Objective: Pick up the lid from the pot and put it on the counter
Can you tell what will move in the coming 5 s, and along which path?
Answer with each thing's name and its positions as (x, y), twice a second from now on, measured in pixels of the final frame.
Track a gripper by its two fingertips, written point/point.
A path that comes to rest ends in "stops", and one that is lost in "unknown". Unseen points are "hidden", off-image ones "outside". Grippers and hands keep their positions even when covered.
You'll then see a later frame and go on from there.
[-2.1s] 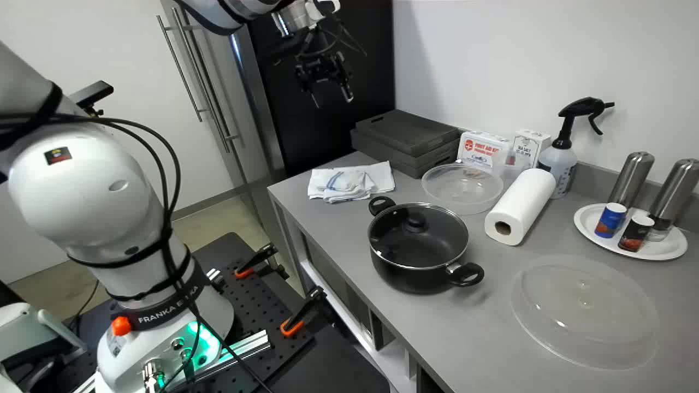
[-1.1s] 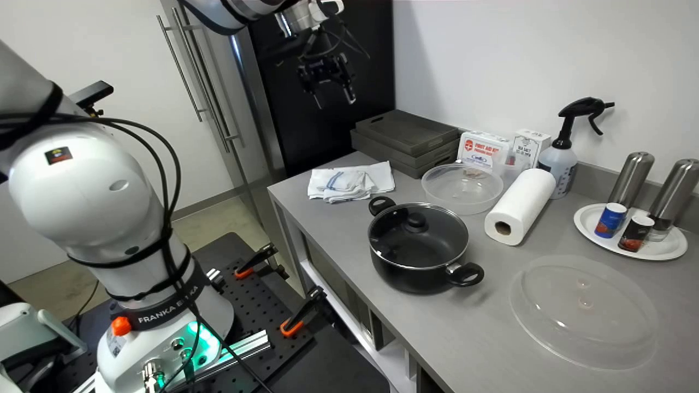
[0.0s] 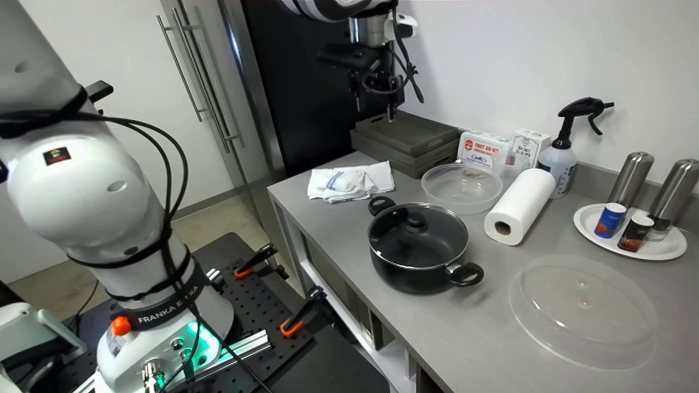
gripper: (392, 121)/(365, 111) (411, 136)/(385, 123) (428, 147)/(404, 130) (440, 156)/(418, 135) (447, 167)/(427, 144) (453, 182)/(434, 157) (452, 182)/(434, 158) (455, 190)/(437, 167) (456, 203)/(438, 182) (452, 217)/(434, 196) (445, 229)/(427, 208)

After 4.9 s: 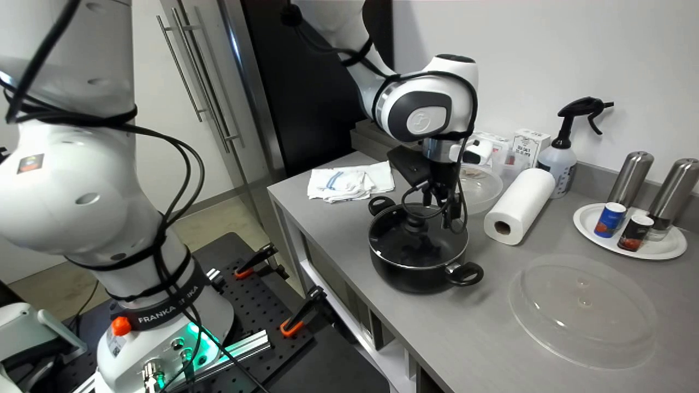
glass lid with black knob: (417, 234) (417, 234) (417, 234) (417, 234) (418, 234) (419, 234) (420, 235) (422, 233) (424, 224) (418, 213) (406, 205)
gripper: (446, 227)/(428, 207) (443, 224)/(423, 205) (438, 229)/(418, 211) (432, 229)/(411, 212) (428, 228)/(407, 212) (424, 225)/(414, 216) (425, 225)/(414, 216) (427, 222)/(417, 213) (430, 212)/(419, 203) (422, 200)/(410, 194) (411, 190)/(399, 185)

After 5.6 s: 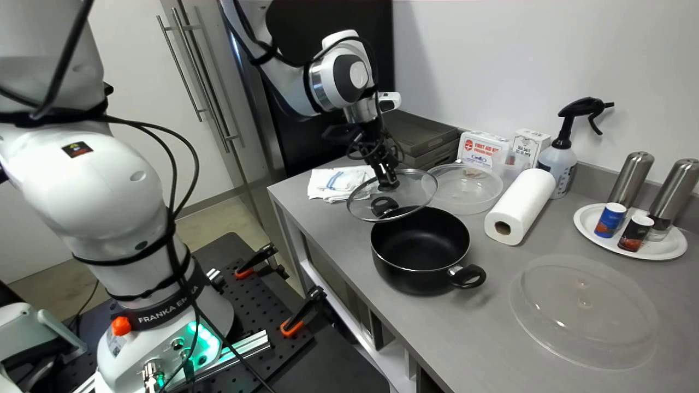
glass lid with black knob: (392, 194) (382, 190) (372, 187) (366, 187) (362, 189) (353, 192) (349, 193) (351, 194) (357, 194) (361, 199) (365, 204)
gripper: (394, 181)/(383, 178) (381, 176)/(371, 174) (373, 172)/(362, 172) (368, 173)/(357, 174) (363, 177)/(353, 178) (354, 180)/(344, 181) (349, 181)/(339, 183) (352, 182)/(341, 184) (360, 182)/(349, 183) (365, 187)/(355, 186) (369, 193)/(358, 192)

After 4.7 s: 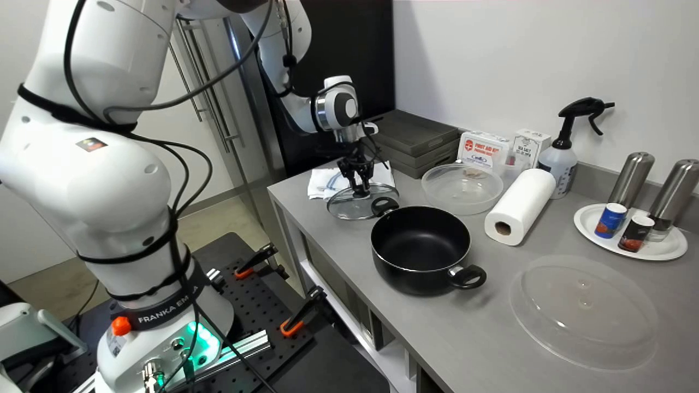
gripper: (367, 189)/(356, 188) (370, 195)/(360, 193) (372, 199)/(361, 197) (369, 201)/(358, 198) (366, 201)/(355, 198) (364, 201)/(352, 198) (360, 199)/(349, 197) (361, 198)/(347, 195) (364, 196)/(343, 192) (362, 193)/(340, 189) (360, 182)/(338, 178)

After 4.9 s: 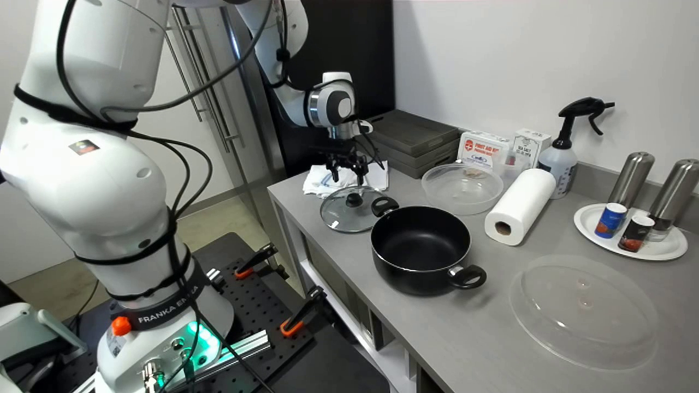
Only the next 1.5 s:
gripper: (360, 185)/(338, 182) (361, 172)/(339, 169) (367, 162)/(344, 159) (371, 161)/(347, 157)

